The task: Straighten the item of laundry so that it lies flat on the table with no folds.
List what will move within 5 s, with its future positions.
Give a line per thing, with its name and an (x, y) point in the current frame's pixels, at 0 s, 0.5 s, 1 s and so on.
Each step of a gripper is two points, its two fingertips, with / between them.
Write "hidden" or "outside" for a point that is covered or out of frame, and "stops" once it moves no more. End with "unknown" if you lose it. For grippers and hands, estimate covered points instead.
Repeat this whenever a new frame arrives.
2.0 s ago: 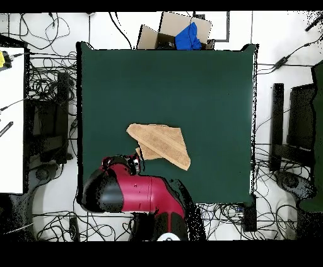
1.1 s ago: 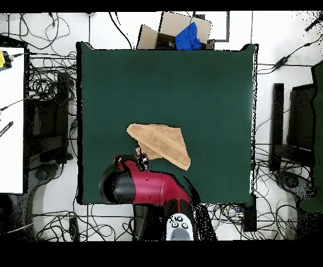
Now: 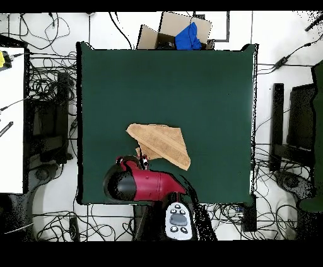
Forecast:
robot gripper: (131, 158)/(144, 159) (131, 159)/(144, 160) (131, 157)/(144, 159) (137, 156)/(150, 157) (140, 157)/(152, 158) (137, 159)/(149, 160) (136, 159)/(148, 160) (136, 158)/(146, 160) (139, 157)/(143, 158) stops

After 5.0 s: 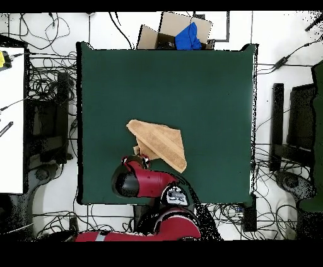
tan towel: (158, 143) (159, 143) (162, 143) (164, 143) (164, 144) (162, 147) (154, 156) (151, 162) stops
robot gripper: (140, 156)/(142, 156) (144, 151)/(146, 152) (148, 152)/(151, 152) (156, 150)/(159, 151) (157, 152)/(159, 152) (154, 158)/(156, 158) (148, 173)/(151, 173) (145, 179)/(148, 180) (144, 180)/(147, 181) (149, 180)/(152, 180) (149, 179)/(152, 180)

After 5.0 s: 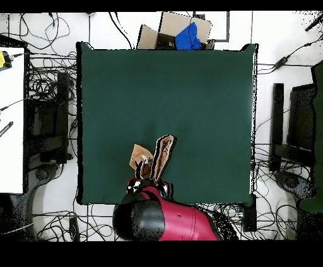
tan towel: (151, 162) (152, 163) (160, 165) (166, 171) (168, 170) (170, 168) (171, 166) (171, 164) (172, 160) (172, 157) (172, 155)
robot gripper: (149, 179)/(152, 180) (150, 180)/(154, 181) (159, 177)/(162, 177) (166, 176)/(169, 176) (170, 173)/(173, 174) (172, 167)/(175, 168) (176, 159)/(179, 159) (179, 149)/(182, 150) (179, 139)/(182, 140) (179, 132)/(181, 132) (178, 127)/(181, 127)

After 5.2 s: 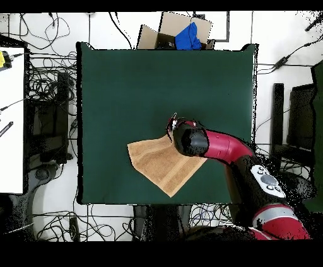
robot gripper: (178, 124)/(181, 125) (176, 122)/(179, 123) (177, 121)/(180, 121) (174, 119)/(184, 120) (172, 115)/(185, 116) (162, 115)/(176, 115) (153, 121)/(168, 121) (153, 129)/(168, 129) (159, 136)/(173, 137) (163, 139)/(177, 140) (165, 141)/(179, 142)

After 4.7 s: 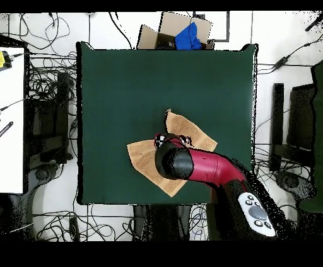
robot gripper: (164, 139)/(178, 140) (165, 142)/(180, 143) (168, 144)/(182, 145) (171, 148)/(184, 149) (174, 153)/(187, 154) (177, 159)/(189, 160) (177, 160)/(188, 161) (177, 159)/(188, 160) (178, 160)/(186, 160) (181, 160)/(184, 160) (182, 160)/(184, 161)

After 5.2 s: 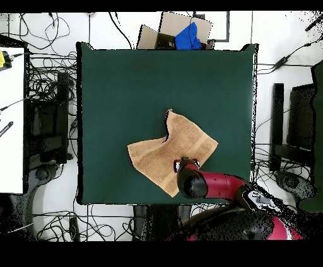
tan towel: (174, 154) (177, 154) (182, 155) (187, 155) (191, 155) (193, 155) (196, 156) stops
robot gripper: (182, 160)/(185, 161) (186, 161)/(189, 161) (192, 162)/(195, 163) (199, 164)/(201, 164) (203, 165)/(206, 165) (206, 166)/(208, 166) (209, 167)/(212, 168) (210, 168)/(212, 168) (210, 168)/(213, 168) (210, 168)/(214, 169) (209, 169)/(217, 170)

